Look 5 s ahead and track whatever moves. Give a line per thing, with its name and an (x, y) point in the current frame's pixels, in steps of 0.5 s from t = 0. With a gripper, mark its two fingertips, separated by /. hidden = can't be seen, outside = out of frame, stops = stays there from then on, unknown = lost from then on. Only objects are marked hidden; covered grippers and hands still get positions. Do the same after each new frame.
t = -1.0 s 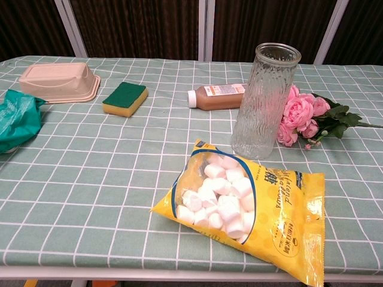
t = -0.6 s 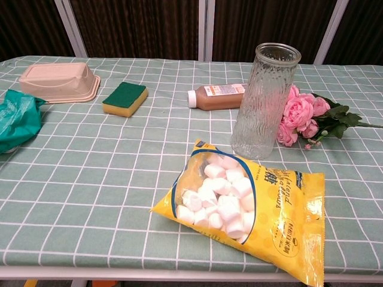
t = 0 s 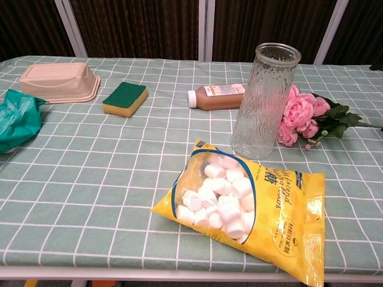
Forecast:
pink flower bouquet: (318, 118) (318, 118) (323, 115) (353, 93) hidden (345, 1) (290, 1) (285, 6) (288, 18) (323, 30) (330, 31)
black robot gripper: (370, 68)/(381, 129) (318, 82)/(329, 137) (315, 92)/(315, 134) (351, 73)/(339, 113) outside outside outside outside (287, 14)/(275, 20) (349, 57)/(361, 78) outside

